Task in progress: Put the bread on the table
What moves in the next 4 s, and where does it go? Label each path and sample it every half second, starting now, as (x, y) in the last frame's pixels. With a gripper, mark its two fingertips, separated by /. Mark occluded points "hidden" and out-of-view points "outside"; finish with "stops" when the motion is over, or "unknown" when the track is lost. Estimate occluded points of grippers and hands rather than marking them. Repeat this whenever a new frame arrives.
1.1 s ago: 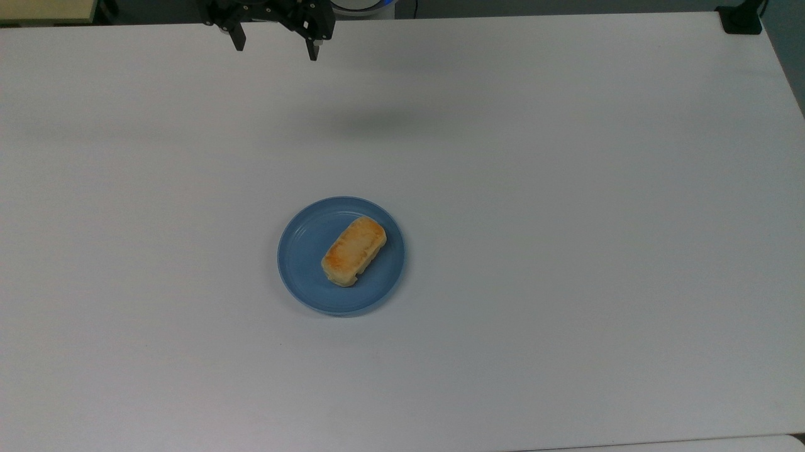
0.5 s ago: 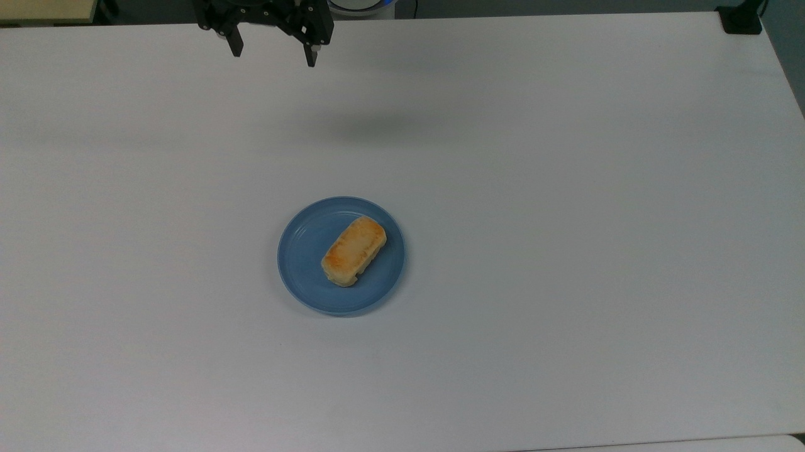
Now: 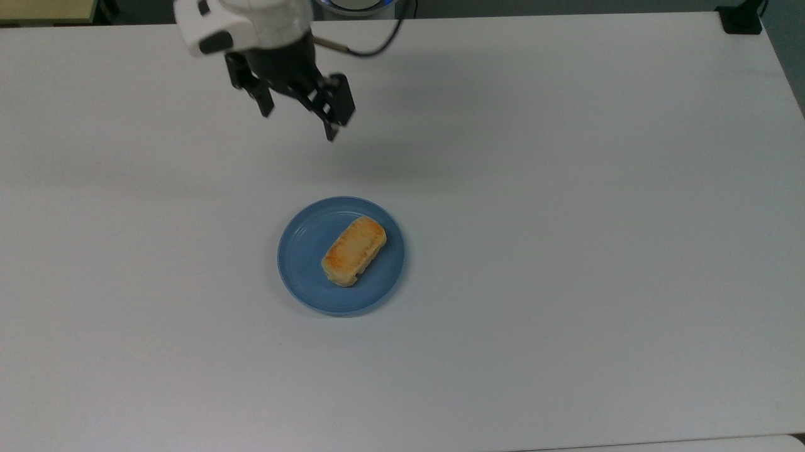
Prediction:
toasted bread piece: (353, 251) (353, 251) (353, 251) (345, 251) (266, 214) (196, 177) stops
gripper: (270, 115)/(329, 135) (327, 197)/(378, 222) (332, 234)/(380, 261) (345, 247)/(370, 261) (276, 216)/(284, 219) (195, 175)/(205, 176) (167, 172)/(205, 178) (149, 105)/(210, 118) (235, 46)/(301, 51)

